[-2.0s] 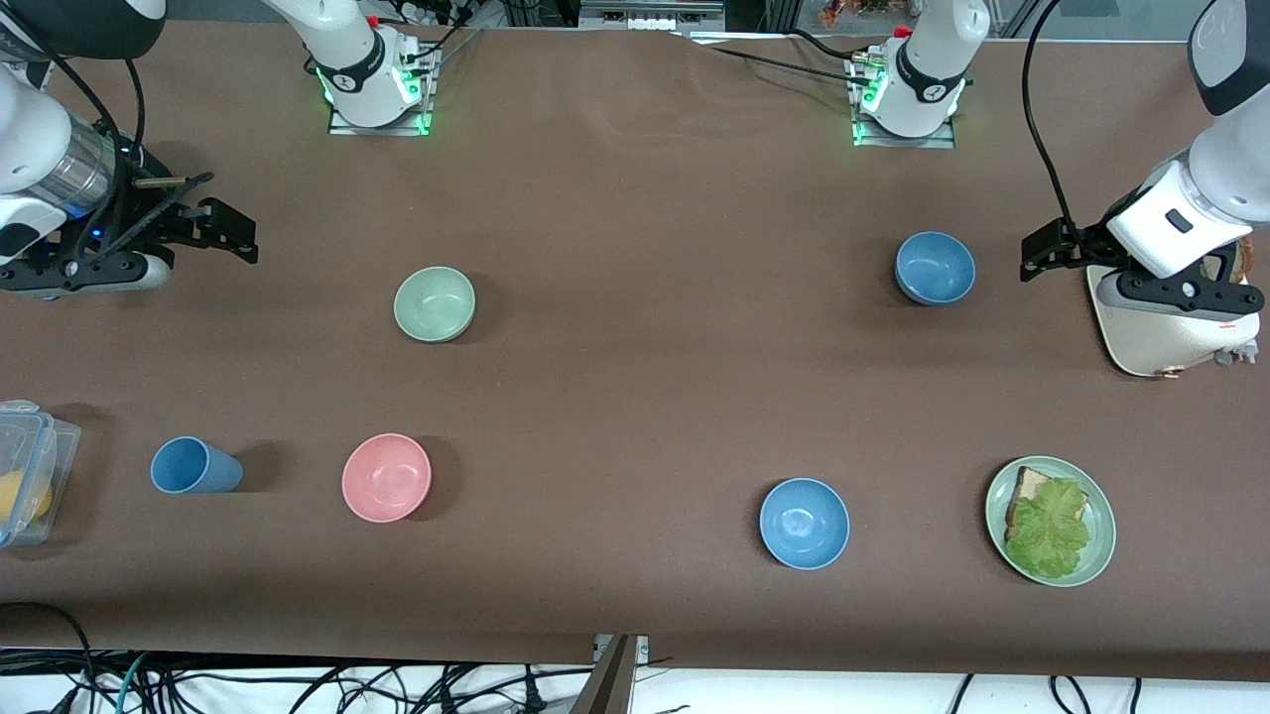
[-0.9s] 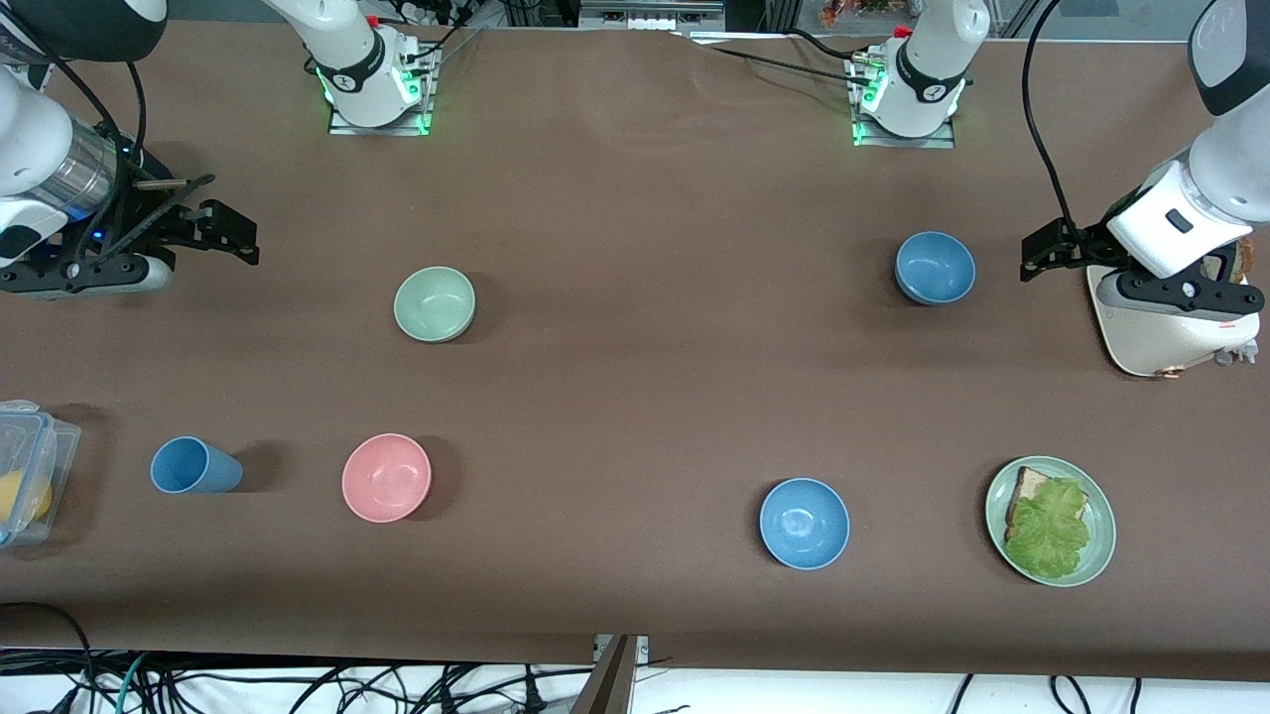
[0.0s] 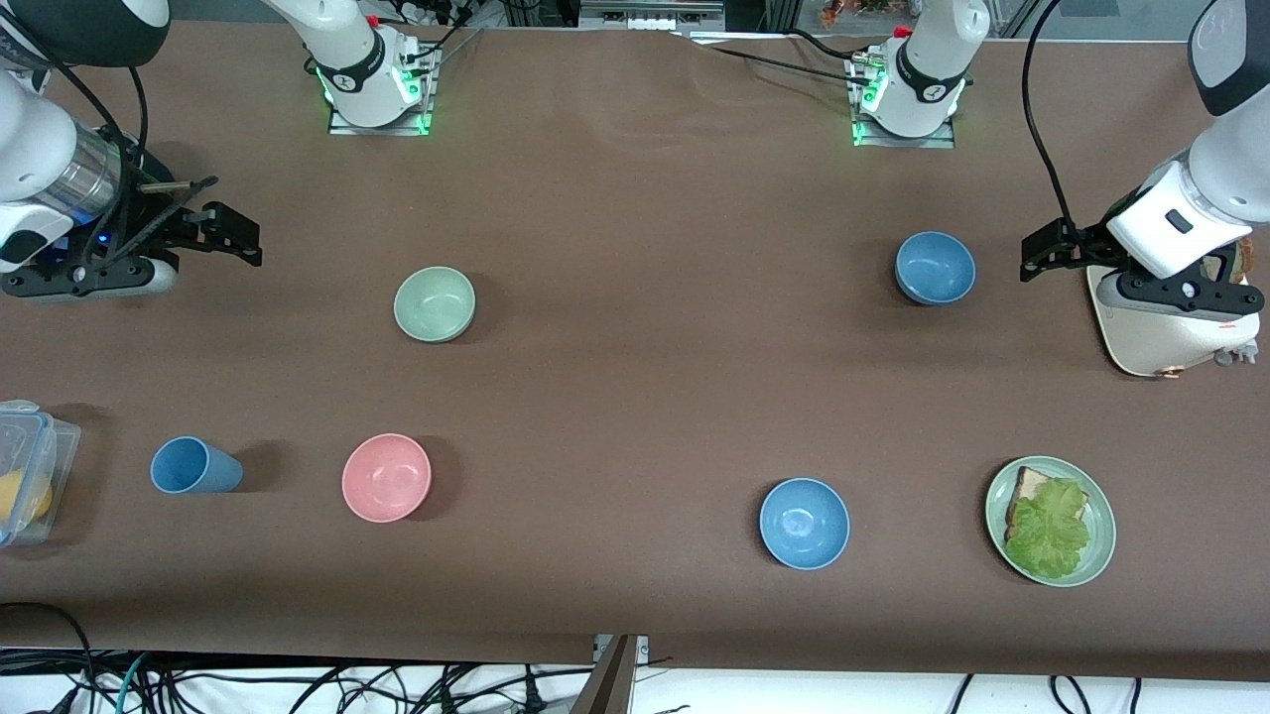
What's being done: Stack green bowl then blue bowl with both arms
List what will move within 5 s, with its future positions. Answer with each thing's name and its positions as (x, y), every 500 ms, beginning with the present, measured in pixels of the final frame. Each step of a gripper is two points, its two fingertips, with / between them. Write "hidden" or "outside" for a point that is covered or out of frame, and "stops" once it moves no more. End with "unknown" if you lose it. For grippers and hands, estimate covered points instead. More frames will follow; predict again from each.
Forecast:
green bowl: (435, 303) (435, 303) (435, 303) (435, 303) (435, 303) (435, 303) (435, 303) (435, 303) (462, 304) (523, 305) (584, 305)
robot's right gripper: (181, 265)/(256, 258) (183, 268)/(258, 259) (189, 272)/(263, 264) (211, 283)/(281, 274) (285, 342)/(345, 334) (326, 304)/(378, 298) (357, 286)/(407, 283) (386, 297)/(434, 294) (405, 301)/(423, 300) (438, 305)/(441, 305) (537, 300)/(540, 301)

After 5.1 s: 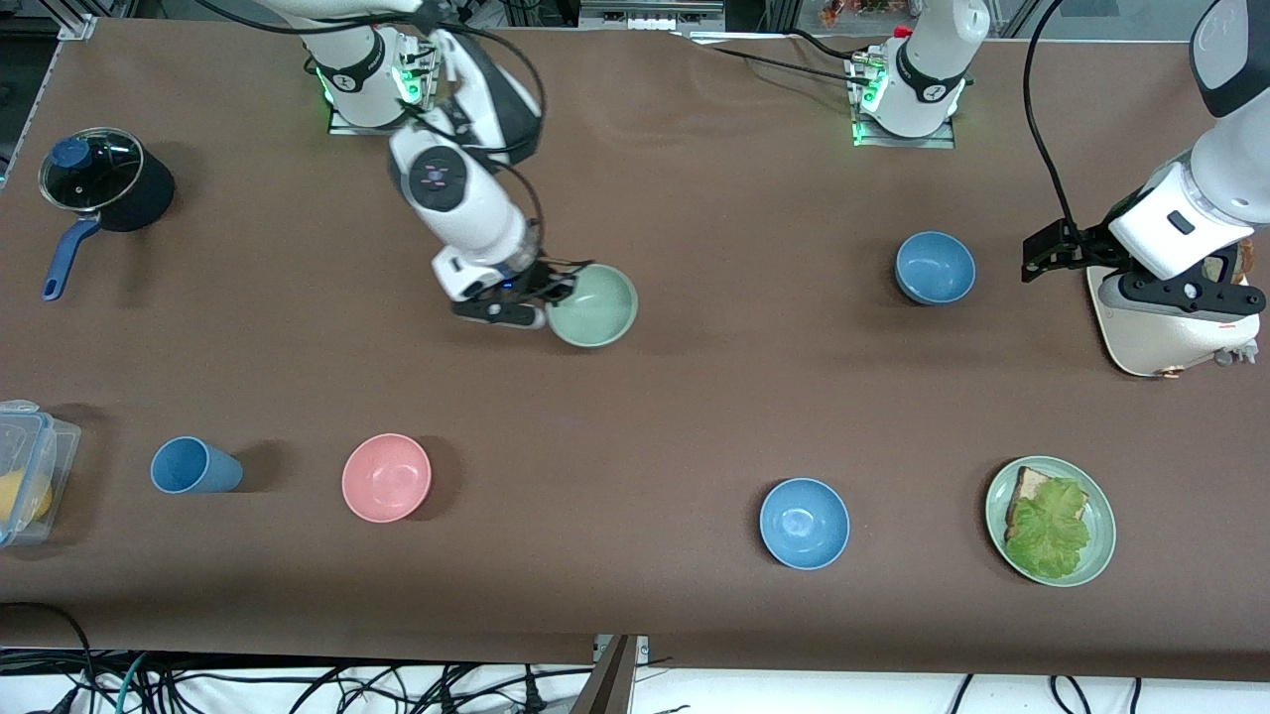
green bowl: (591, 305) (648, 314) (695, 321) stops
robot's left gripper: (1027, 274)/(1101, 284) (1027, 274)/(1101, 284) (1027, 274)/(1101, 284) (1027, 274)/(1101, 284) (1033, 276)/(1106, 284) (1014, 288)/(1080, 295) (990, 293)/(1047, 302) (951, 283)/(1001, 293) (950, 282)/(977, 291) (962, 287)/(965, 288) (953, 274)/(956, 275)
robot's right gripper: (554, 298)/(557, 298) (653, 298)/(655, 299) (658, 309)/(662, 310) (634, 317)/(663, 327) (519, 342)/(575, 361) (314, 330)/(381, 336) (169, 254)/(241, 259) (160, 244)/(235, 247) stops

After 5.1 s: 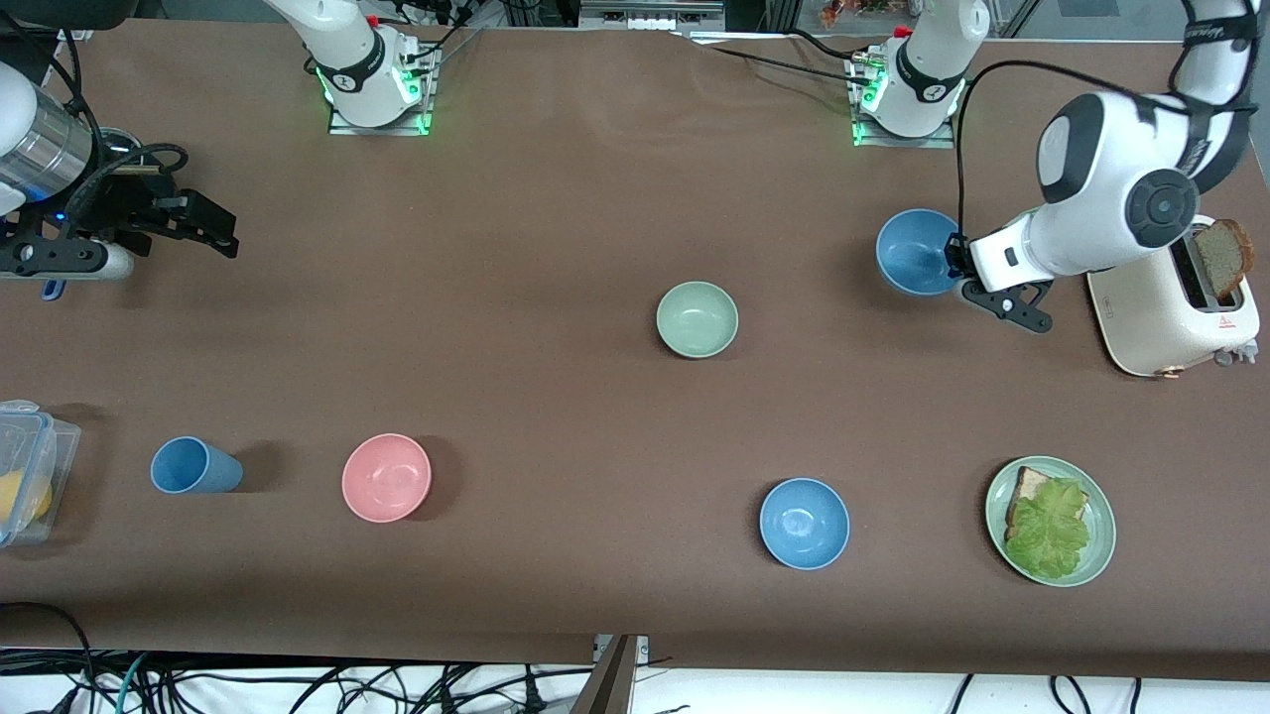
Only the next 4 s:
blue bowl: (921, 252) (840, 271) (725, 306) (701, 309) stops
robot's left gripper: (953, 269)/(956, 271) (883, 285)/(886, 286) (759, 317)/(762, 318) (739, 323)/(742, 325) (730, 324)/(737, 327) (719, 319)/(762, 338) (834, 311)/(901, 325) (944, 289)/(1021, 293) (1006, 270)/(1079, 274)

